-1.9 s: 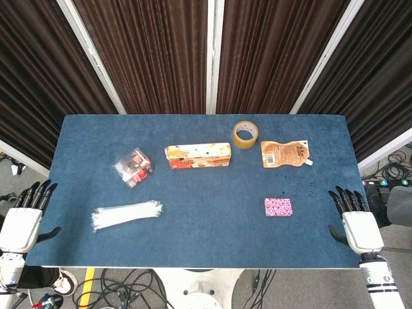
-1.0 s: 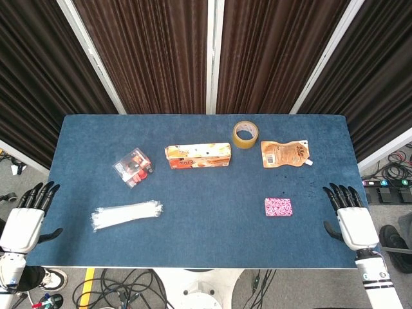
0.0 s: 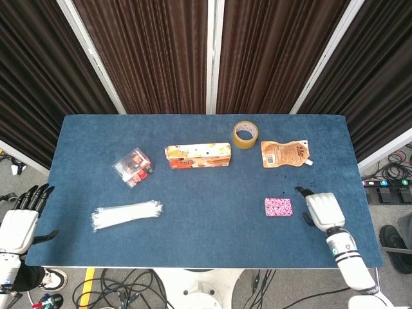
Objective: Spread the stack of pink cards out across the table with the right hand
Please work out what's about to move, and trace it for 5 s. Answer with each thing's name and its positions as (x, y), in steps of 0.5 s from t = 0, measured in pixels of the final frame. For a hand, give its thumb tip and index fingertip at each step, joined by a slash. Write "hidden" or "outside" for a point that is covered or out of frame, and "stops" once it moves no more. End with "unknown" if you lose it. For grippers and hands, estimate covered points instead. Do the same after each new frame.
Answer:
pink patterned card: (278, 207) (278, 207) (278, 207) (278, 207) (278, 207) (278, 207) (278, 207) (278, 206) (275, 201) (250, 200) (239, 203)
left robot hand: (59, 231)/(54, 187) (57, 232)/(52, 188) (57, 232)/(52, 189) (56, 233)/(52, 189) (55, 233)/(51, 189) (55, 233)/(51, 189) (55, 235)/(51, 190) (55, 235)/(51, 191) (55, 235)/(51, 191) (53, 233)/(48, 190) (51, 234)/(45, 189)
right robot hand: (303, 213)/(295, 188) (288, 213)/(279, 191) (282, 215)/(274, 192) (280, 216)/(271, 194) (279, 216)/(270, 195) (278, 216)/(270, 195) (278, 216)/(271, 196) (278, 215)/(271, 195) (275, 211)/(268, 191) (251, 210)/(243, 190) (241, 212)/(231, 192)

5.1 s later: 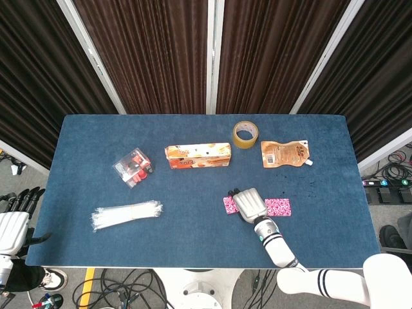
right robot hand: (239, 213)/(229, 193) (246, 213)/(232, 189) (277, 215)/(267, 189) (282, 216)/(275, 194) (280, 217)/(273, 194) (278, 217)/(271, 194) (277, 215)/(270, 192) (276, 217)/(269, 193) (277, 218)/(270, 195) stops

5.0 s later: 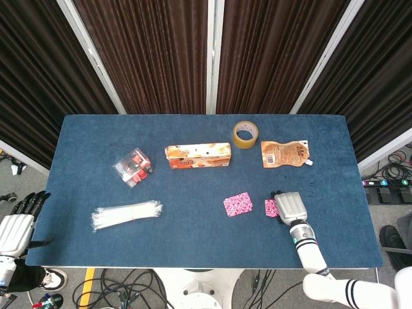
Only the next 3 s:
pink patterned card: (278, 208) (278, 206) (275, 194) (271, 184) stops
right robot hand: (277, 216)/(271, 196) (276, 215)/(270, 194) (273, 203)/(267, 183) (270, 194)/(263, 172) (268, 194)/(260, 170) (276, 188)/(271, 167) (333, 211)/(335, 174)

